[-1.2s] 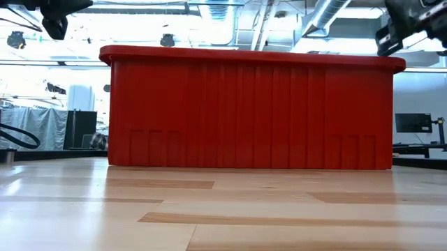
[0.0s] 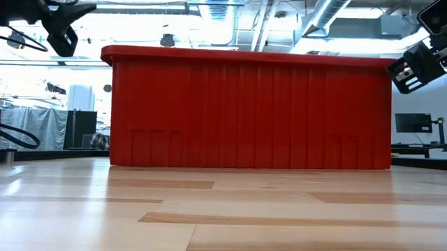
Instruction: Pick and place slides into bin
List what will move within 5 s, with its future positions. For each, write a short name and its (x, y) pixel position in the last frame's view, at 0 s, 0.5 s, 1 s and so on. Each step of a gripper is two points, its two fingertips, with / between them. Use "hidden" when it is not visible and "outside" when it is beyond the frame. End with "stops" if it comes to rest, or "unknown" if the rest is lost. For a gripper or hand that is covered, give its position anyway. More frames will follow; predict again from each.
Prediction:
robot's left gripper: (95, 2)/outside (81, 12)/outside (75, 58)/(60, 44) stops

